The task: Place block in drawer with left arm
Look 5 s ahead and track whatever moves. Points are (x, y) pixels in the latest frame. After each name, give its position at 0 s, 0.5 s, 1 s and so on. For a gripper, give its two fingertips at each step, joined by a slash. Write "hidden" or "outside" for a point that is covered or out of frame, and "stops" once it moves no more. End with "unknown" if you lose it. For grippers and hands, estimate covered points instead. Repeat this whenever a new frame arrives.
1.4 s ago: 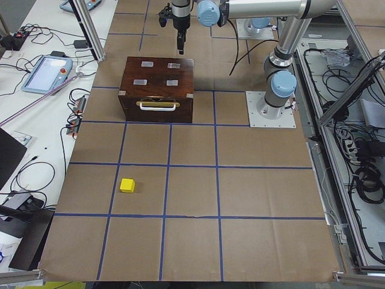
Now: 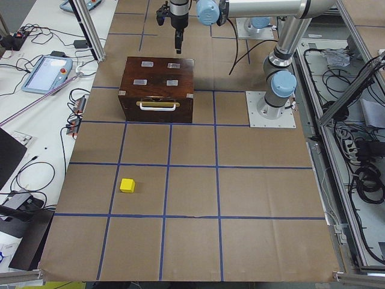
robot's left gripper: (179, 54)/(181, 42) (175, 71)/(175, 57) (170, 96)/(169, 80) (157, 111)/(157, 94) (156, 116)/(156, 99) (156, 120)/(155, 102) (156, 122)/(155, 105) (155, 123)/(155, 106) (155, 124)/(155, 107) (154, 126)/(154, 108) (153, 128)/(153, 111)

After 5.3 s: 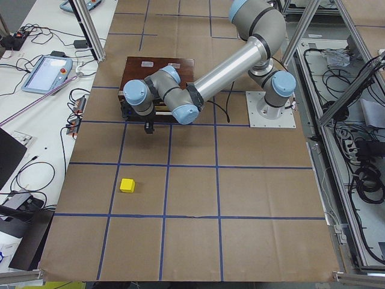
wooden drawer with white handle: (157, 105) (157, 107) (156, 110) stops
robot's left gripper: (152, 130)/(153, 113) (154, 137)/(155, 119) (156, 144)/(157, 126) (155, 149)/(157, 131) (154, 149)/(156, 131) (154, 149)/(156, 131) (155, 152)/(157, 134) (149, 165)/(152, 146) (141, 176)/(144, 156) (130, 186)/(133, 166) (121, 190)/(125, 171)

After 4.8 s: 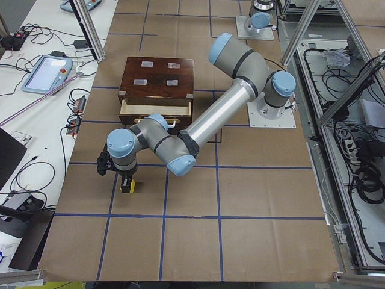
yellow block: (127, 185) (127, 185) (127, 185) (127, 185) (129, 184) (135, 175) (142, 153) (149, 131) (156, 108) stops
robot's left gripper: (125, 190)/(129, 171) (120, 188)/(124, 170) (123, 191)/(127, 173) (125, 191)/(128, 178) (125, 190)/(127, 179) (133, 178)/(135, 167) (147, 161)/(148, 150) (155, 136)/(155, 126) (155, 112)/(155, 103) stops

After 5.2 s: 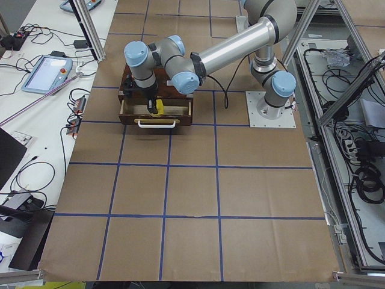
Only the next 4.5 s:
robot's left gripper: (156, 113)/(156, 104) (156, 113)/(156, 104) (154, 114)/(155, 99) (153, 108)/(154, 93) (157, 94)/(157, 79) (163, 68)/(161, 55) (176, 51)/(174, 39) (187, 51)/(185, 40) stops

